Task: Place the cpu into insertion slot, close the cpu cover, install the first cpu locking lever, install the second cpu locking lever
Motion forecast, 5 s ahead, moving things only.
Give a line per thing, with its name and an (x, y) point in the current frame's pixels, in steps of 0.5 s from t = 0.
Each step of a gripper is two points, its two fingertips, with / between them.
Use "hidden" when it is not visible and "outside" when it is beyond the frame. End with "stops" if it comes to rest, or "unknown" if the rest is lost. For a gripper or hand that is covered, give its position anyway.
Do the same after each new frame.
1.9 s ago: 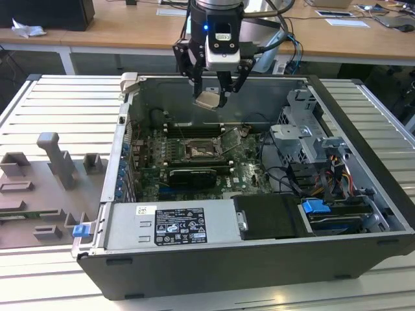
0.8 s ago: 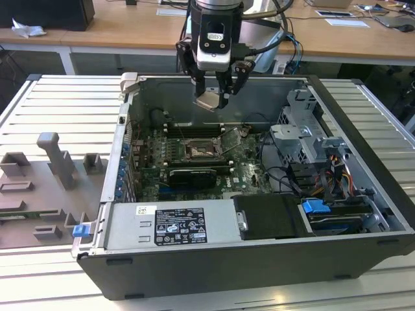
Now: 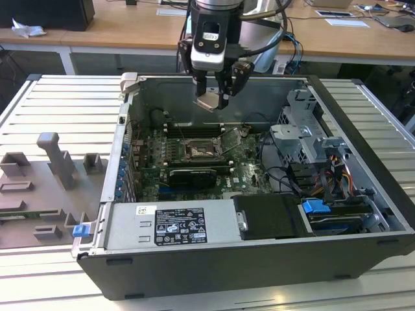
square silver CPU: (210, 102) (210, 102) (211, 102) (211, 102) (211, 103) (211, 105) (211, 106) (211, 107) (211, 111) stops
gripper: (221, 109)/(203, 99) (221, 110)/(204, 99) (221, 111)/(205, 99) (221, 112)/(207, 100) (221, 114)/(209, 101) (220, 115)/(209, 102) (220, 117)/(209, 103) (220, 118)/(210, 104) (218, 122)/(211, 107) (217, 124)/(212, 109) (217, 126)/(213, 111)

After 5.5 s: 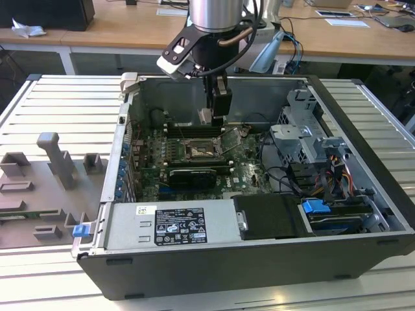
square silver CPU: (211, 115) (211, 116) (211, 116) (211, 117) (212, 118) (212, 119) (212, 121) (212, 122) (212, 124) stops
gripper: (217, 127)/(212, 113) (217, 128)/(213, 113) (216, 128)/(213, 114) (216, 129)/(213, 114) (215, 130)/(214, 115) (215, 131)/(214, 116) (214, 132)/(215, 117) (213, 134)/(215, 120) (214, 136)/(214, 122) stops

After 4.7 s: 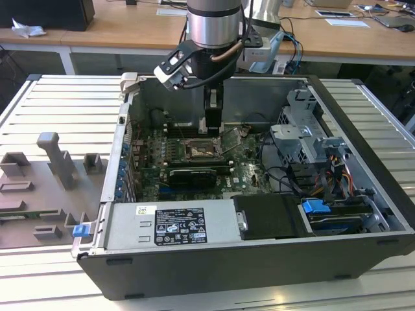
square silver CPU: (211, 126) (211, 127) (211, 129) (211, 132) (210, 133) (210, 134) (210, 135) (210, 136) (210, 138) stops
gripper: (214, 138)/(214, 123) (214, 139)/(214, 124) (213, 141)/(213, 126) (213, 143)/(213, 129) (213, 145)/(212, 131) (213, 146)/(212, 131) (213, 147)/(212, 132) (212, 148)/(212, 133) (212, 150)/(212, 135) stops

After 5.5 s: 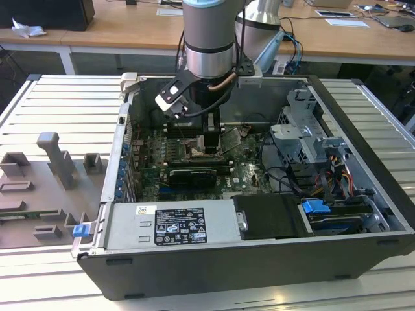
gripper: (211, 154)/(211, 139) (211, 156)/(210, 142) (211, 156)/(210, 141) (212, 154)/(211, 140) (212, 152)/(211, 137) (211, 150)/(210, 136) (209, 152)/(207, 138) (208, 153)/(206, 139) (206, 153)/(204, 139) (204, 155)/(203, 141) (204, 157)/(203, 144)

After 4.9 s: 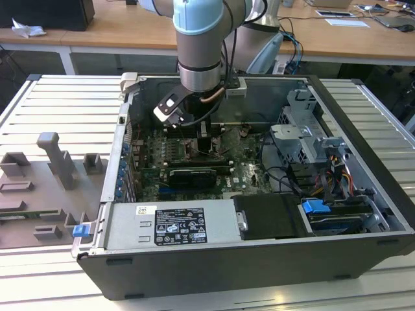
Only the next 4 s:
gripper: (204, 157)/(203, 143) (204, 158)/(203, 144) (204, 158)/(203, 145) (204, 158)/(203, 144) (204, 159)/(203, 143) (204, 157)/(202, 141) (201, 156)/(200, 140) (198, 155)/(197, 139) (196, 155)/(195, 139)

